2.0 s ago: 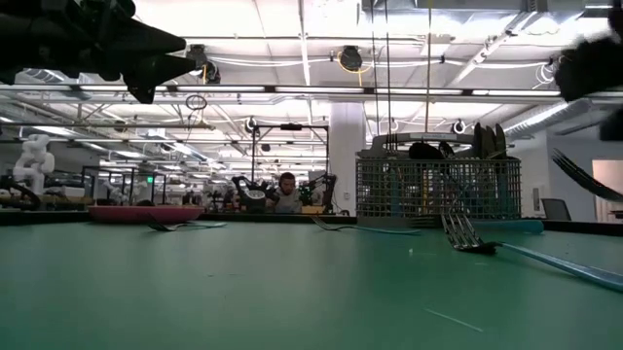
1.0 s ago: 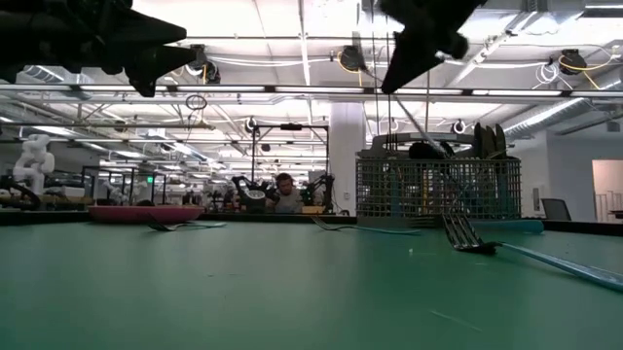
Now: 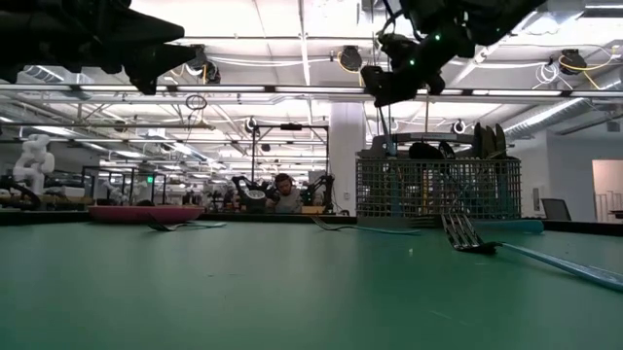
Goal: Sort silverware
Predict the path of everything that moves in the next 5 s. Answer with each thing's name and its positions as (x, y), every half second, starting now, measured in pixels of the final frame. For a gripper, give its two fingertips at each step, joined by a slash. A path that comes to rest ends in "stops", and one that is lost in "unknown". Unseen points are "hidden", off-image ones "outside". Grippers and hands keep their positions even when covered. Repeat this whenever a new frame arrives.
fork with light blue handle: (383, 113) (389, 145) (392, 161) (392, 167) (393, 174) stops
fork with light blue handle: (531, 254) (531, 254) (531, 254) (531, 254) (531, 254) (531, 254) (531, 254) (531, 254) (531, 254) (530, 255) (459, 138)
robot's left gripper: (195, 50)/(183, 33) (197, 53)/(187, 37) (197, 49)/(187, 33) (197, 45)/(186, 29) (197, 42)/(187, 25) (195, 30)/(182, 11) (191, 11)/outside stops
robot's right gripper: (376, 105)/(376, 105) (392, 133)/(392, 133) (398, 146)/(402, 146) (390, 113)/(402, 117) (376, 64)/(383, 80) (402, 67)/(414, 84) (430, 95)/(444, 104) (486, 194)/(521, 202) (488, 242)/(526, 245) (514, 284)/(524, 283) (447, 116)/(448, 116)

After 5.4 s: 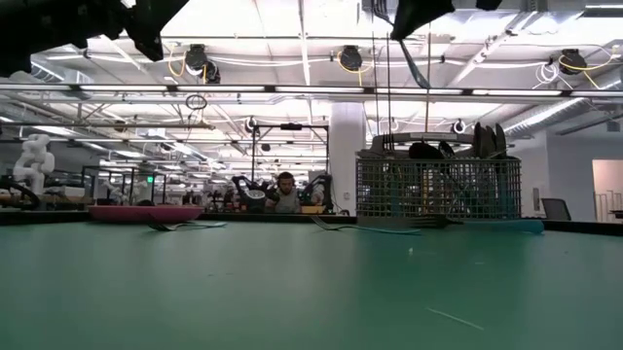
fork with light blue handle: (402, 45) (390, 83) (390, 115) (393, 140) (394, 162) (395, 175) stops
robot's left gripper: outside outside (200, 23)/(189, 6) (203, 37)/(193, 22) (203, 36)/(193, 21) (203, 33)/(193, 17) (202, 32)/(192, 15) (202, 31)/(192, 14) (203, 47)/(192, 31) (202, 43)/(190, 26) (201, 43)/(189, 25)
robot's right gripper: (394, 39)/(394, 39) (388, 89)/(388, 89) (387, 114)/(387, 114) (396, 137)/(397, 137) (395, 138)/(398, 138) (392, 115)/(400, 116) (359, 71)/(364, 79) (324, 104)/(331, 110) (340, 182)/(347, 182) (345, 216)/(356, 213) (358, 238)/(363, 236)

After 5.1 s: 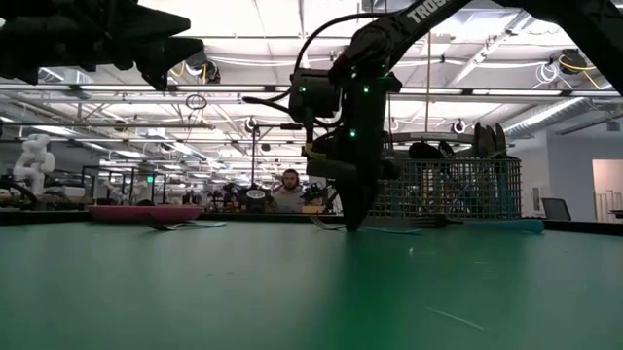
fork with light blue handle: (365, 227) (366, 179) (368, 130) (371, 96) (379, 126) (387, 155) (392, 173) stops
robot's left gripper: (201, 43)/(189, 25) (201, 42)/(189, 25) (201, 43)/(189, 26) (201, 45)/(188, 28) (201, 48)/(189, 32) (201, 48)/(189, 33) (201, 48)/(189, 33) (200, 38)/(187, 20) (200, 33)/(186, 16) (186, 106)/(188, 104) (186, 114)/(188, 111)
robot's right gripper: (356, 237)/(357, 237) (334, 166)/(334, 166) (358, 68)/(358, 68) (371, 96)/(371, 96) (389, 122)/(389, 122) (394, 133)/(395, 133) (394, 127)/(404, 126) (368, 66)/(378, 73) (302, 76)/(308, 78) (223, 144)/(226, 143) (191, 193)/(192, 189)

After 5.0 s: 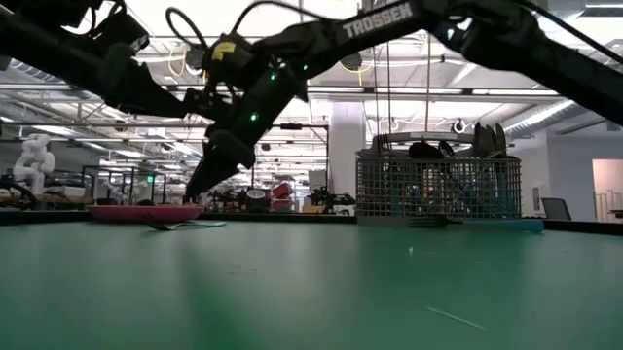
fork with pale slim handle: (187, 225) (187, 225) (187, 225) (208, 225) (238, 196) (284, 123) (329, 51) (375, 64) (390, 100) (395, 121) (398, 134)
robot's left gripper: (186, 114)/(188, 111) (188, 109)/(190, 105) (189, 107)/(190, 103) (189, 107)/(190, 103) (189, 108)/(189, 104) (189, 109)/(188, 105) (190, 98)/(188, 91) (195, 85)/(193, 76) (197, 83)/(196, 74) (203, 80)/(202, 71) (206, 84)/(205, 77)
robot's right gripper: (191, 193)/(192, 189) (182, 197)/(181, 195) (191, 243)/(190, 240) (204, 245)/(204, 245) (225, 187)/(225, 187) (272, 132)/(272, 132) (319, 57)/(319, 57) (358, 67)/(358, 67) (389, 97)/(389, 97) (389, 118)/(389, 118) (391, 122)/(391, 122)

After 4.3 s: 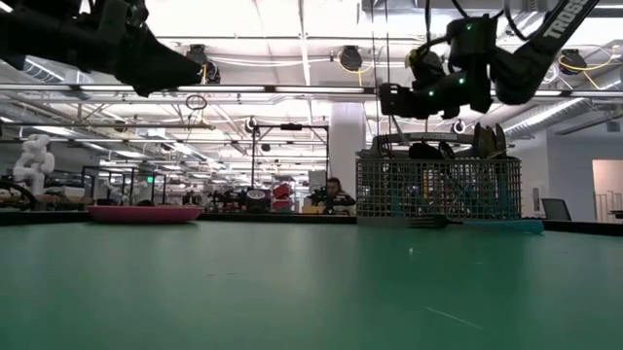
fork with pale slim handle: (393, 116) (397, 129) (398, 144) (399, 160) (399, 177) stops
fork with thick teal handle: (475, 225) (475, 225) (475, 225) (475, 225) (475, 225) (475, 225) (475, 225) (475, 225) (475, 225) (466, 211) (437, 175)
robot's right gripper: (389, 109)/(389, 109) (391, 121)/(391, 121) (389, 123)/(392, 123) (382, 107)/(389, 107) (398, 98)/(403, 100) (462, 163)/(468, 163) (460, 207)/(465, 204) (461, 217)/(467, 214) (465, 234)/(471, 231) (465, 229)/(465, 229) (409, 176)/(409, 176)

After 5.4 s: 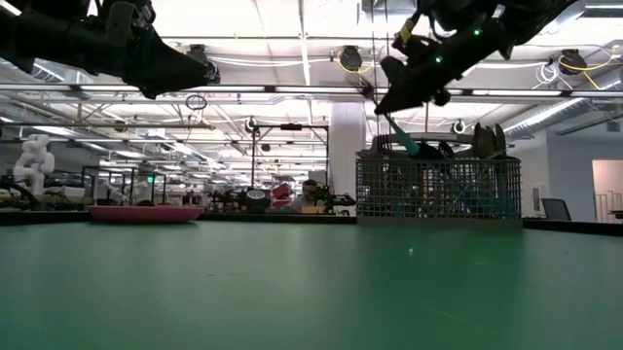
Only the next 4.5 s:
fork with thick teal handle: (387, 117) (380, 107) (385, 122) (391, 140) (396, 157) stops
robot's left gripper: (208, 79)/(206, 71) (207, 80)/(206, 72) (207, 82)/(206, 74) (207, 84)/(205, 76) (207, 84)/(205, 76) (207, 84)/(205, 76) (207, 84)/(205, 76) (209, 69)/(208, 60) stops
robot's right gripper: (375, 115)/(375, 115) (372, 105)/(372, 105) (379, 121)/(379, 121) (383, 126)/(383, 126) (383, 132)/(385, 131) (380, 133)/(389, 131) (394, 93)/(405, 94) (383, 96)/(388, 98) (369, 107)/(369, 107) (378, 121)/(378, 121)

